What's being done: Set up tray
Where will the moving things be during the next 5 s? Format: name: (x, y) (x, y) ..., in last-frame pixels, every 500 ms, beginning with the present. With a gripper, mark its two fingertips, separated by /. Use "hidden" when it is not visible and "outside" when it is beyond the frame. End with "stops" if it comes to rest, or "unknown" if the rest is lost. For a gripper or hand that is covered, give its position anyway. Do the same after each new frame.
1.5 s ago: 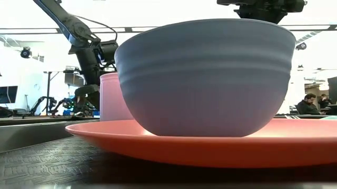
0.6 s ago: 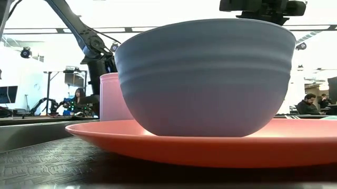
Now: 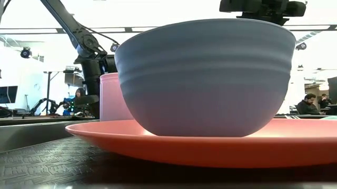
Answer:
robot's left gripper: (98, 130)/(97, 130) (105, 114)/(105, 114) (111, 103)/(111, 103) (121, 66)/(121, 66) (124, 61)/(124, 61) (132, 56)/(132, 56) (149, 47)/(149, 47) (158, 41)/(158, 42) (157, 44)/(157, 45) (161, 43)/(161, 43) (161, 42)/(160, 44)
robot's right gripper: (247, 56)/(252, 55) (225, 50)/(228, 51) (191, 54)/(194, 56) (161, 42)/(163, 45) (158, 35)/(166, 47) (155, 33)/(163, 48) (155, 32)/(163, 48) (159, 32)/(166, 47) (161, 36)/(165, 45) (164, 41)/(165, 44) (165, 46)/(165, 47)

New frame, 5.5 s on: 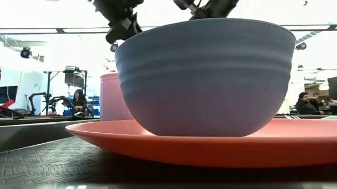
knife with pink handle: hidden (279, 39) (334, 111) hidden (329, 119) hidden hidden hidden hidden hidden hidden
robot's left gripper: (145, 40)/(145, 44) (133, 55)/(133, 57) (133, 56)/(133, 57) (130, 58)/(130, 59) (128, 59)/(128, 61) (125, 61)/(125, 63) (125, 61)/(125, 63) (126, 61)/(126, 62) (105, 72)/(105, 73) (97, 74)/(98, 75) (95, 77)/(95, 78)
robot's right gripper: (183, 54)/(183, 55) (265, 52)/(266, 52) outside outside outside outside outside (257, 74)/(268, 75) (202, 100)/(210, 101) (185, 115)/(197, 115) (187, 123)/(197, 123)

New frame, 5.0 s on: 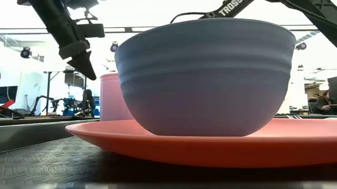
spoon with teal handle: hidden hidden hidden hidden (164, 11) (163, 7) (162, 3) (161, 13) (164, 21) hidden hidden
robot's left gripper: (95, 77)/(95, 78) (95, 77)/(95, 79) (103, 70)/(105, 70) (134, 26)/(136, 20) (147, 6)/outside (159, 7)/outside (160, 4)/outside (160, 6)/(160, 4) (164, 26)/(164, 24) (172, 47)/(173, 45) (160, 86)/(161, 86)
robot's right gripper: (187, 123)/(197, 123) (191, 129)/(195, 129) (178, 102)/(181, 103) (168, 25)/(171, 29) (161, 9)/(164, 13) (157, 0)/(160, 5) outside/(161, 6) (164, 7)/(174, 21) (184, 27)/(195, 35) (185, 26)/(196, 33) (189, 27)/(199, 34)

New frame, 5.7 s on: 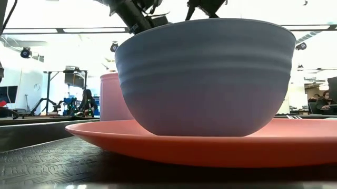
spoon with teal handle: hidden hidden hidden hidden hidden (171, 19) (177, 16) (181, 14) (184, 12) (186, 13) (188, 14)
robot's left gripper: (166, 62)/(167, 62) (169, 56)/(170, 56) (155, 55)/(155, 54) (150, 63)/(149, 64) (155, 53)/(154, 54) (167, 23)/(166, 26) (174, 18)/(173, 20) (177, 17)/(176, 19) (181, 14)/(180, 16) stops
robot's right gripper: (180, 34)/(186, 40) (179, 33)/(185, 38) (214, 27)/(218, 31) (195, 25)/(196, 28) (185, 23)/(187, 28) (183, 26)/(187, 31) (178, 21)/(183, 29) (174, 11)/(182, 24) (170, 14)/(178, 27) (170, 22)/(176, 31) (172, 24)/(176, 30)

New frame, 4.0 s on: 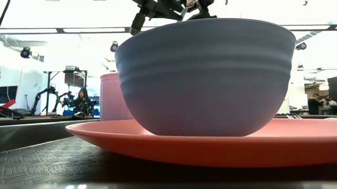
spoon with teal handle: (184, 12) (186, 13) (188, 14) (214, 21) (254, 25) hidden hidden hidden hidden hidden hidden
robot's left gripper: (181, 14)/(180, 16) (181, 13)/(180, 16) (181, 14)/(180, 16) (176, 17)/(175, 21) (140, 41)/(140, 44) (127, 54)/(126, 54) (127, 54)/(126, 54) (127, 54)/(126, 55) (123, 56)/(122, 57) (120, 58)/(119, 58) (119, 58)/(118, 59)
robot's right gripper: (170, 14)/(178, 27) (170, 22)/(176, 31) (172, 24)/(176, 30) (178, 31)/(179, 32) (250, 36)/(250, 39) (308, 14)/(308, 14) (324, 24)/(324, 27) outside outside outside outside

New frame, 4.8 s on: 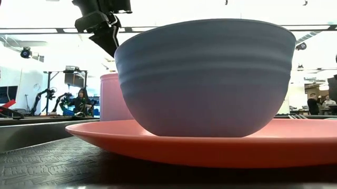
spoon with teal handle: hidden hidden (328, 110) (326, 118) hidden hidden hidden hidden hidden hidden hidden
robot's left gripper: (120, 58)/(119, 59) (119, 57)/(118, 58) (111, 54)/(110, 54) (106, 39)/(106, 38) (96, 20)/(96, 17) outside outside (74, 10)/(71, 4) (76, 17)/(73, 11) (77, 36)/(75, 32) (82, 48)/(80, 44)
robot's right gripper: outside outside outside (330, 84)/outside outside outside outside (245, 8)/(241, 20) (254, 57)/(252, 67) (262, 55)/(259, 65) (265, 38)/(261, 48)

